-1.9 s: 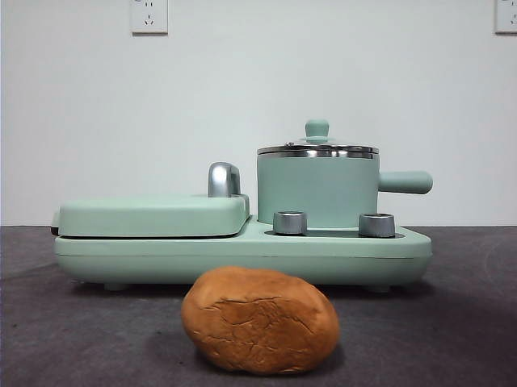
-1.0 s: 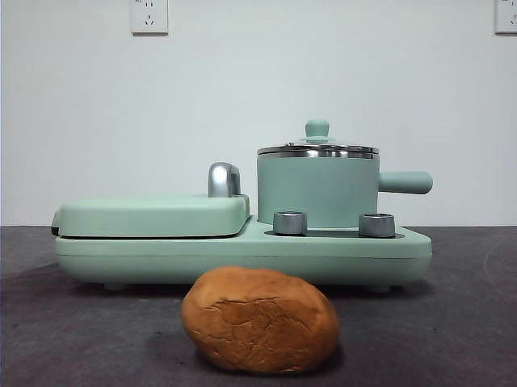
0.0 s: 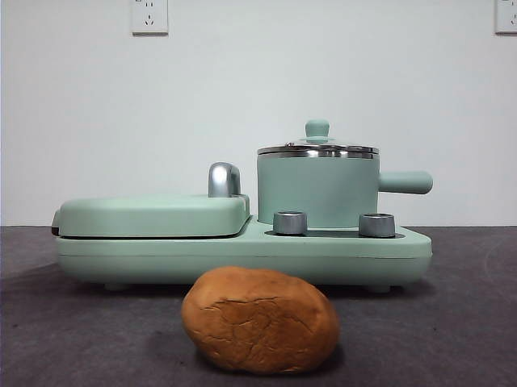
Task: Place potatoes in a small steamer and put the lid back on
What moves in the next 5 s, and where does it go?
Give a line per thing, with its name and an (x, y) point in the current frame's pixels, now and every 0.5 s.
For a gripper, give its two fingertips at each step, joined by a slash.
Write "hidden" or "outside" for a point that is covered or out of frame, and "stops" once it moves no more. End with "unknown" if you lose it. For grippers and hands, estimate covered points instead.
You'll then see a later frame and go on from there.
glass lid with green knob: (317, 143) (317, 143) (317, 143) (317, 143) (317, 143) (317, 143) (317, 143) (318, 142) (319, 136) (301, 62) (241, 0)
left gripper: outside outside outside (289, 68)/(318, 55) (305, 123)/(334, 118) (306, 134)/(336, 130) (316, 134)/(335, 131) (323, 134)/(334, 131) (325, 127)/(335, 125) (307, 44)/(317, 41) outside

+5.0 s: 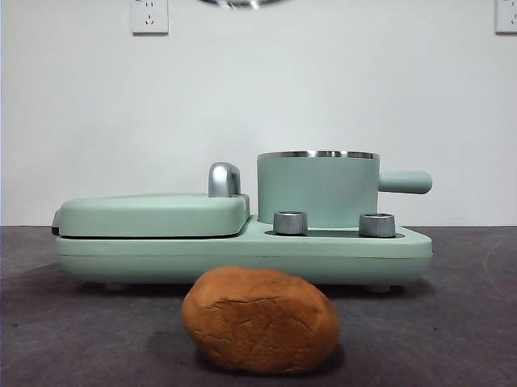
glass lid with green knob: (241, 0) hidden hidden hidden (51, 0) stops
brown potato: (259, 321) (259, 321) (259, 321) (259, 321) (259, 321) (260, 321) (271, 284) (318, 106) (339, 20) (322, 80) hidden
right gripper: outside outside (390, 41)/(401, 39) (292, 150)/(308, 142) (241, 258)/(258, 244) (265, 331)/(276, 311) (282, 344)/(289, 327) outside outside (319, 78)/(353, 77) (316, 148)/(343, 144)

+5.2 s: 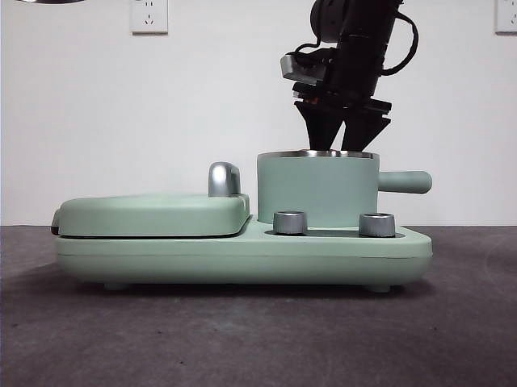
glass lid with green knob: (50, 0) (50, 0) (50, 0) hidden (95, 0) (162, 18) (247, 41) (299, 80) (312, 116) (313, 135) (315, 138)
left gripper: outside outside outside outside outside (207, 11)/(223, 3) (250, 20)/(265, 14) (301, 61)/(314, 58) (315, 102)/(326, 99) (318, 124)/(329, 121) (320, 128)/(330, 125)
right gripper: (320, 170)/(343, 166) (316, 173)/(339, 170) (313, 94)/(340, 99) outside outside outside outside outside outside outside outside

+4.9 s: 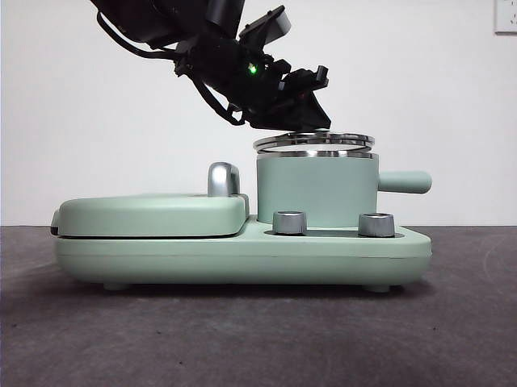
left gripper: (319, 127)/(330, 124) (325, 134)/(335, 131) (325, 134)/(335, 131) (307, 135)/(335, 133) (304, 113)/(335, 106) (245, 58)/(276, 40) (125, 37)/(161, 12) (13, 31)/(53, 5) outside outside outside

